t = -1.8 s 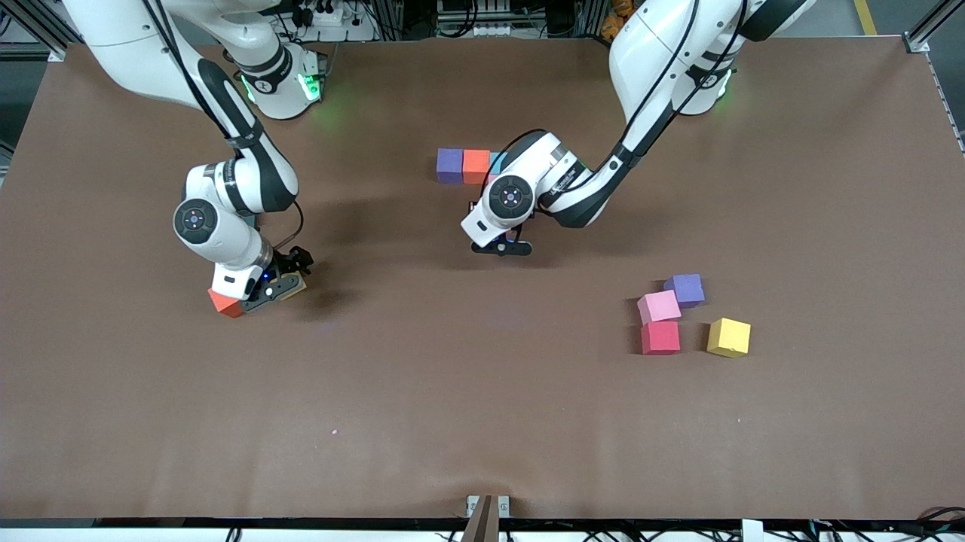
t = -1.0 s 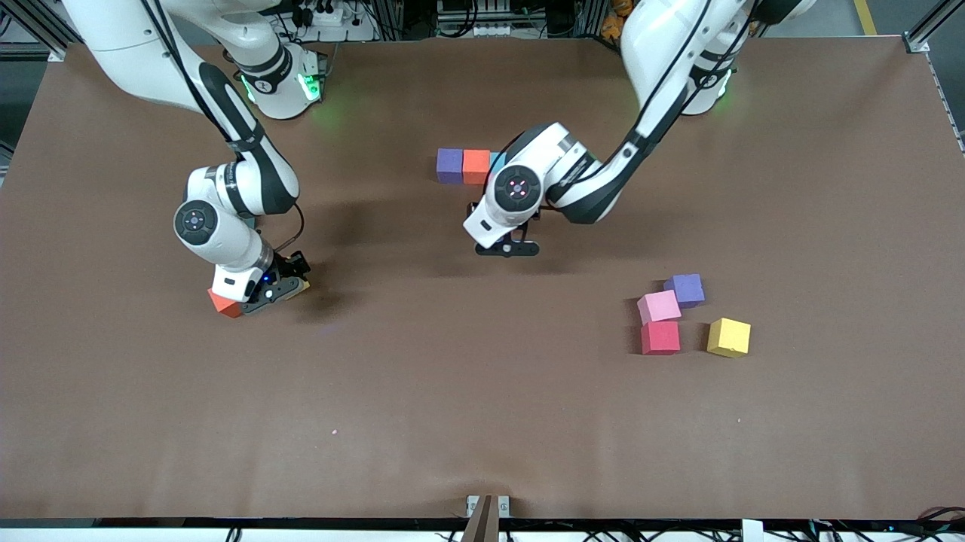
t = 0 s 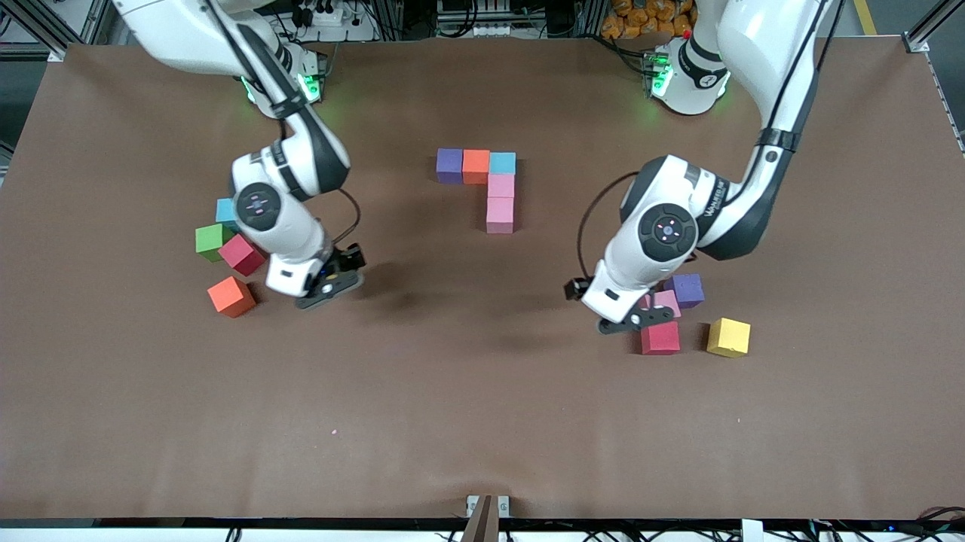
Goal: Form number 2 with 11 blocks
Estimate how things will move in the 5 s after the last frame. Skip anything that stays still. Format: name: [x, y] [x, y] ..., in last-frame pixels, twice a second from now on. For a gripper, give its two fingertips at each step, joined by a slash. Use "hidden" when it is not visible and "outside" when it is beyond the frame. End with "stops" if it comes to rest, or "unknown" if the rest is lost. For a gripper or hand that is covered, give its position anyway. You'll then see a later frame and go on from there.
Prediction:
yellow block: [341, 279] [404, 259] [430, 243] [455, 227] [461, 226] [466, 225] [468, 223] [469, 221] stops
robot's left gripper: [577, 296]/[620, 288] [622, 321]/[667, 314] [639, 327]/[683, 324] [638, 333]/[680, 331] [639, 335]/[681, 335] [643, 336]/[685, 336] [646, 336]/[688, 337] [647, 338]/[688, 338] [646, 340]/[685, 340] [650, 342]/[680, 342] [651, 346]/[680, 347]
robot's right gripper: [331, 286]/[354, 275] [397, 269]/[411, 248] [446, 250]/[450, 228] [460, 238]/[462, 217] [466, 235]/[468, 214] [471, 235]/[472, 214] [471, 235]/[473, 214] [470, 234]/[472, 213] [471, 232]/[473, 211] stops

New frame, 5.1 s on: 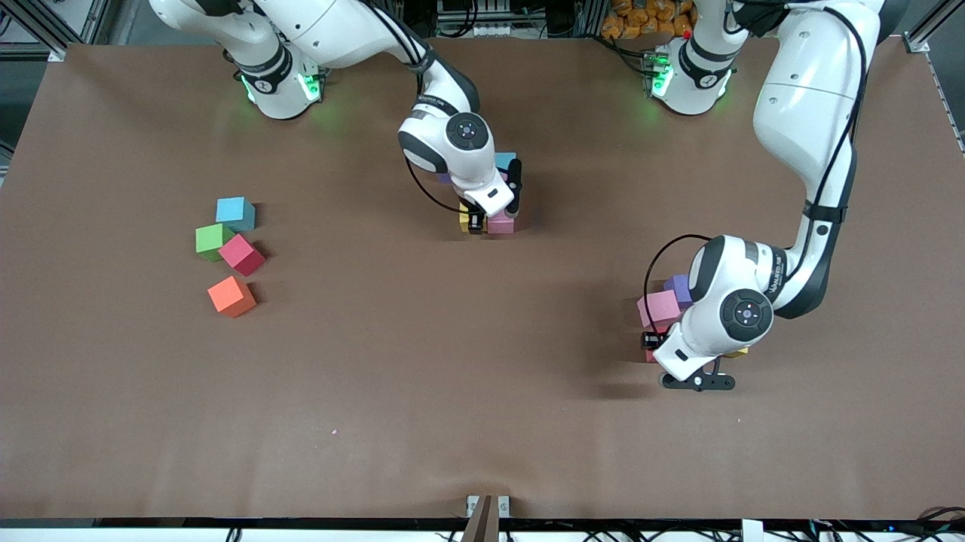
red block: [662, 343] [657, 346] [651, 339] [652, 329] [647, 319] [616, 302] [559, 271] [508, 240] [450, 214] [418, 198] [434, 202]
robot's left gripper: [651, 348]/[679, 348] [645, 349]/[674, 350] [638, 339]/[669, 339] [643, 329]/[673, 329] [642, 319]/[672, 319] [608, 303]/[637, 300] [549, 272]/[576, 264] [496, 241]/[520, 227] [441, 220]/[458, 200] [414, 204]/[421, 182] [433, 208]/[437, 187]
robot's right gripper: [478, 229]/[480, 208] [478, 230]/[480, 209] [478, 230]/[480, 209] [477, 235]/[480, 201] [471, 231]/[475, 196] [430, 239]/[441, 202] [297, 291]/[328, 256] [196, 308]/[239, 283] [202, 303]/[242, 282] [200, 309]/[237, 288] [208, 308]/[243, 287]

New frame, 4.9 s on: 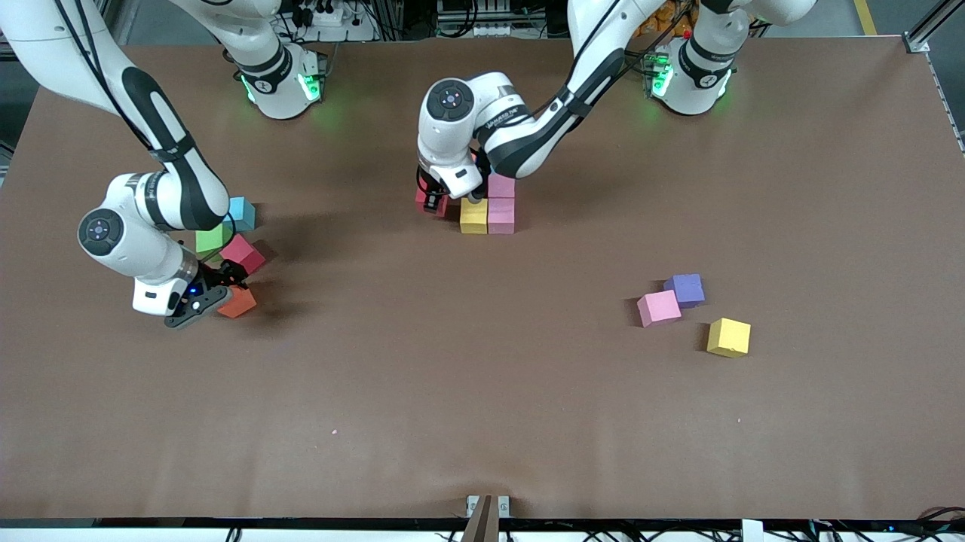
red block: [433, 200] [439, 209] [442, 214] stops
orange block: [231, 297] [231, 297] [233, 298] [234, 300] [236, 305] [251, 301] stops
robot's left gripper: [431, 207]/[435, 186] [438, 218]/[441, 197] [442, 224]/[444, 203] [444, 226]/[446, 205] [445, 226]/[448, 205] [445, 226]/[448, 204] [445, 225]/[448, 203] [448, 222]/[451, 200] [448, 224]/[451, 201] [449, 225]/[452, 201] [446, 233]/[450, 197]
robot's right gripper: [206, 309]/[242, 287] [211, 309]/[245, 287] [220, 311]/[251, 291] [226, 311]/[247, 297] [223, 315]/[245, 301] [243, 313]/[265, 298] stops

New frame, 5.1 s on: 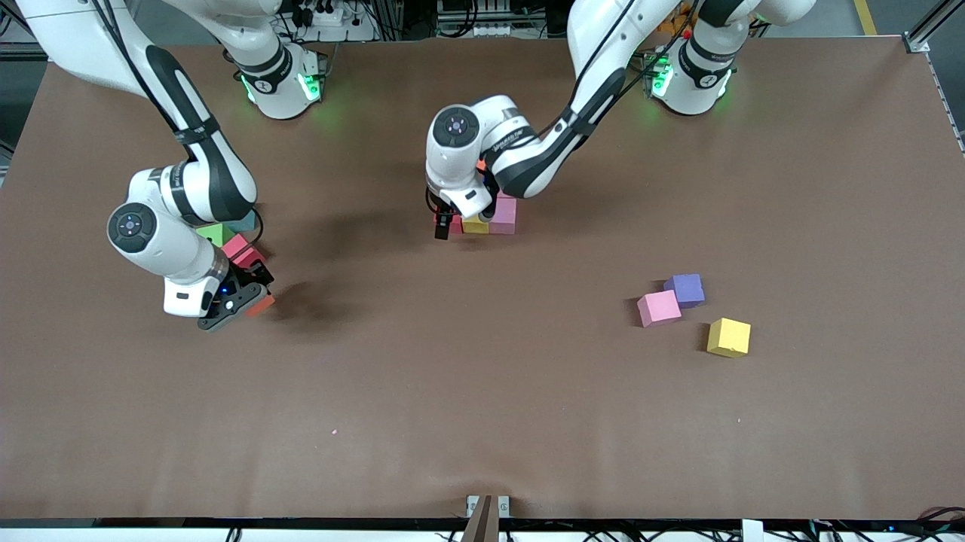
orange block: [253, 298] [288, 306] [363, 286] [416, 270] [440, 259] [445, 254] [445, 251] stops
robot's left gripper: [442, 233]/[447, 197] [447, 247]/[457, 211] [506, 292]/[528, 258] [593, 328]/[627, 299] [656, 333]/[699, 315] [710, 329]/[757, 321] [679, 313]/[727, 318] [667, 300]/[709, 322] [657, 291]/[687, 324] [663, 293]/[680, 333] [660, 296]/[675, 335]
robot's right gripper: [243, 308]/[265, 293] [274, 315]/[299, 302] [351, 293]/[377, 287] [411, 271]/[435, 270] [431, 255]/[455, 255] stops

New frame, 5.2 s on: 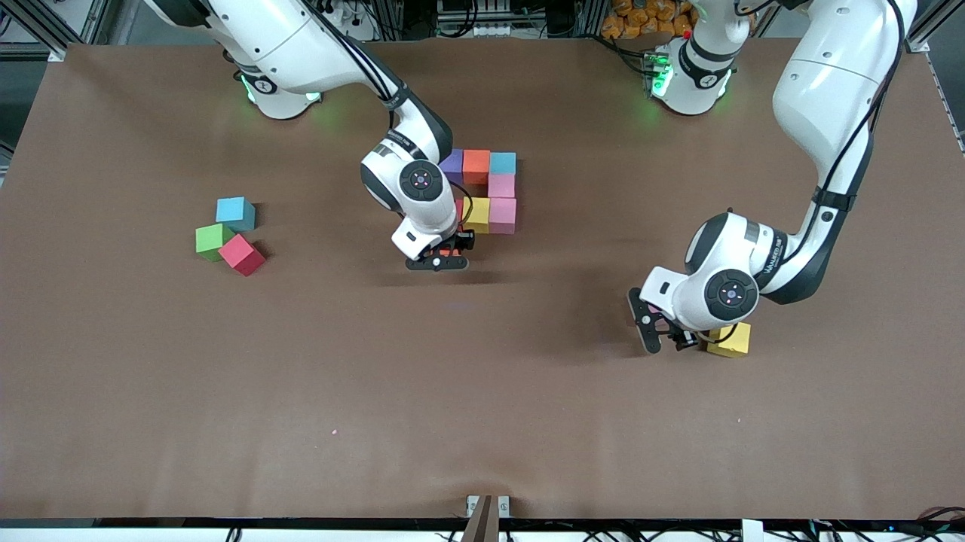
red block: [241, 254] [241, 254] [241, 254] [241, 254] [241, 254] [241, 254] [241, 255] [240, 257] [240, 258] [235, 265] [230, 276]
robot's left gripper: [658, 295]/[673, 335] [657, 295]/[672, 334] [656, 293]/[670, 332] [653, 291]/[667, 330] [653, 294]/[665, 333] [654, 299]/[666, 335] [644, 312]/[656, 335] [570, 305]/[589, 324] [509, 303]/[532, 314] [467, 294]/[492, 295] [436, 281]/[459, 280]
robot's right gripper: [434, 253]/[458, 252] [426, 251]/[463, 250] [418, 255]/[458, 255] [363, 256]/[407, 257] [274, 261]/[319, 254] [225, 275]/[267, 259] [218, 278]/[248, 249] [228, 275]/[256, 247] [221, 274]/[248, 246] [224, 272]/[243, 253] [218, 285]/[237, 267]

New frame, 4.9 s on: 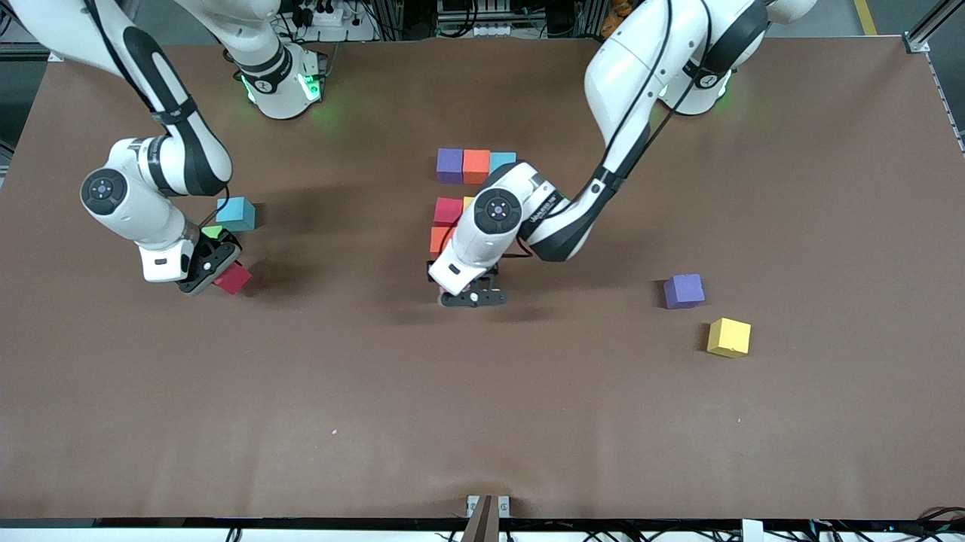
red block: [229, 274] [232, 283] [236, 284] [240, 285] [241, 285] [245, 284] [260, 282] [280, 279] [392, 274] [459, 269] [486, 265]
robot's left gripper: [442, 283]/[466, 282] [430, 277]/[453, 277] [434, 279]/[457, 279] [435, 278]/[458, 278] [434, 277]/[457, 277] [426, 273]/[464, 276] [412, 277]/[453, 279] [440, 298]/[487, 297] [564, 297]/[612, 292] [653, 297]/[702, 292] [682, 294]/[726, 286]
robot's right gripper: [217, 282]/[236, 265] [219, 291]/[240, 274] [219, 290]/[243, 273] [224, 289]/[249, 273] [225, 289]/[250, 273] [229, 289]/[254, 274] [237, 288]/[263, 273] [265, 285]/[291, 270] [386, 281]/[404, 260] [464, 287]/[470, 262] [485, 277]/[486, 253]

